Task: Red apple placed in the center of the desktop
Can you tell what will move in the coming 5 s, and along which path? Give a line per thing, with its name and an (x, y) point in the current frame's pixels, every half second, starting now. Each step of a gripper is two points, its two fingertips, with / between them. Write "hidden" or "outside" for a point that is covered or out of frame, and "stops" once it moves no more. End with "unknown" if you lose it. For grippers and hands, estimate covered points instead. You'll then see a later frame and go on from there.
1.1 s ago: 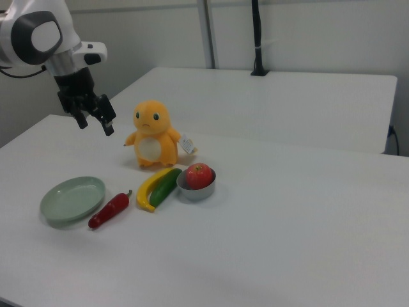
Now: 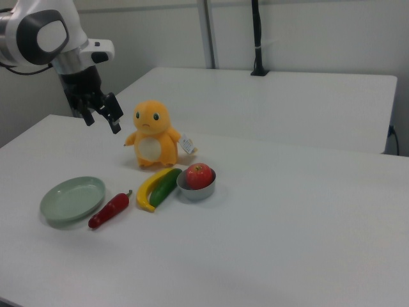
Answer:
red apple: (199, 177) (199, 177) (199, 177) (199, 177) (199, 177) (199, 177) (199, 177) (199, 177) (198, 174) (197, 169) (197, 163)
gripper: (117, 132)/(93, 125) (131, 135)/(107, 128) (160, 150)/(137, 142) (205, 171)/(183, 164) (220, 175)/(197, 170) (215, 167)/(192, 163) (207, 170)/(185, 167) (210, 184)/(188, 182) (210, 184)/(191, 183) (210, 183)/(191, 182) (210, 175)/(191, 174)

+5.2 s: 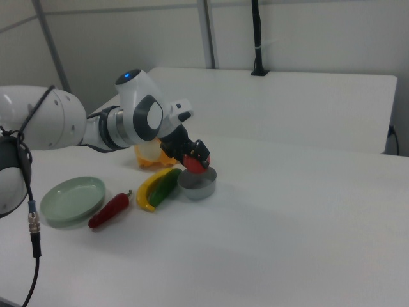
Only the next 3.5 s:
red apple: (196, 161) (178, 162) (157, 185) (136, 209) (125, 222) (126, 226) (126, 229) (125, 230)
gripper: (207, 166)/(188, 165) (190, 167)/(171, 165) (161, 194)/(140, 191) (141, 223)/(119, 221) (136, 228)/(114, 227) (138, 226)/(112, 225) (141, 200)/(112, 201) (131, 147)/(104, 145)

